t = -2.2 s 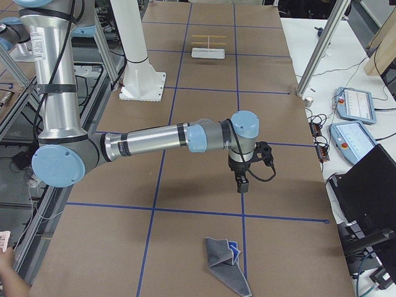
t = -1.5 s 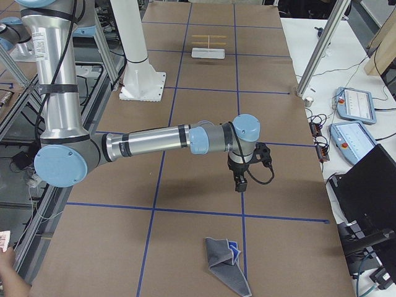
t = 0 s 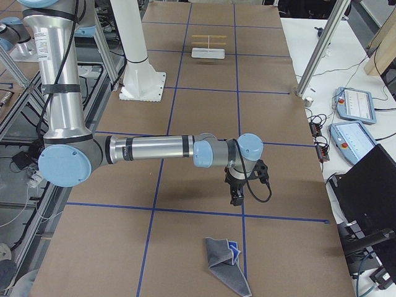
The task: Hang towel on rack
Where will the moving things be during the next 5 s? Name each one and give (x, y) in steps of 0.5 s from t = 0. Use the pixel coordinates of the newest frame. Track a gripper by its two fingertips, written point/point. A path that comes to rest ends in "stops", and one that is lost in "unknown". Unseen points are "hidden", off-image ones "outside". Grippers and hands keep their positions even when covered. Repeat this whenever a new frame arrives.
grey towel: (228, 264) (228, 264) (228, 264) (228, 264) (228, 264) (232, 247) (240, 218) (247, 190) (246, 157) (241, 122) (237, 100)
robot's left gripper: outside outside outside outside outside outside outside outside outside (237, 6)/(241, 6) (238, 15)/(244, 14)
robot's right gripper: (228, 182)/(233, 202) (233, 211)/(240, 233) (229, 236)/(236, 259) (225, 243)/(231, 264) (225, 244)/(230, 262) (225, 250)/(227, 257) (240, 240)/(241, 240) (260, 190)/(260, 191) (259, 137)/(259, 138) (252, 101)/(251, 101) (239, 74)/(239, 74)

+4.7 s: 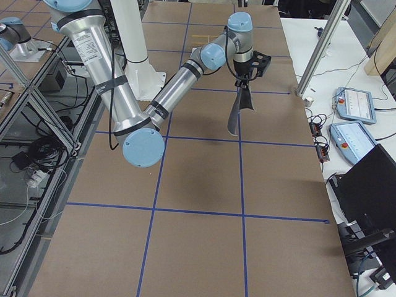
grey towel: (239, 109) (236, 94) (232, 79) (230, 69) (231, 66) (233, 63) (232, 61) (230, 59) (231, 59) (228, 62) (225, 65)
robot's left gripper: (238, 10)/(243, 10) (237, 19)/(245, 18) (232, 37)/(245, 32) (229, 43)/(243, 38) (223, 49)/(238, 45) (217, 53)/(232, 49) (218, 53)/(231, 49) (220, 54)/(230, 51) (224, 53)/(225, 53) stops
robot's right gripper: (246, 90)/(246, 90) (236, 68)/(236, 68) (233, 57)/(233, 57) (232, 50)/(232, 50) (237, 44)/(236, 44) (237, 43)/(237, 43) (235, 41)/(235, 42) (234, 40)/(234, 41) (234, 40)/(234, 40) (237, 38)/(236, 45) (237, 34)/(236, 50)

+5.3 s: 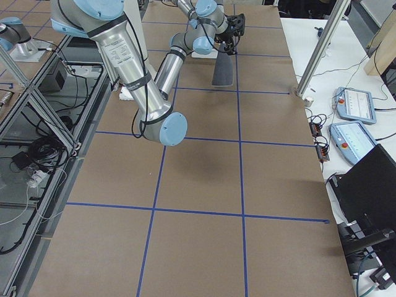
grey towel: (223, 67) (215, 52) (215, 42) (215, 33) (215, 38) (215, 46) stops
robot's left gripper: (221, 50)/(222, 50) (212, 37)/(212, 37) (214, 22)/(214, 21) (215, 20)/(216, 20) (214, 21)/(218, 18) (218, 17)/(224, 11) (225, 10)/(227, 9) outside/(229, 4) outside outside outside
robot's right gripper: (237, 40)/(236, 56) (238, 51)/(236, 67) (239, 64)/(237, 79) (239, 71)/(238, 86) (239, 76)/(237, 91) (238, 90)/(236, 106) (230, 119)/(231, 135) (226, 146)/(229, 164) (219, 168)/(223, 187) (219, 166)/(224, 186) (225, 154)/(230, 173)

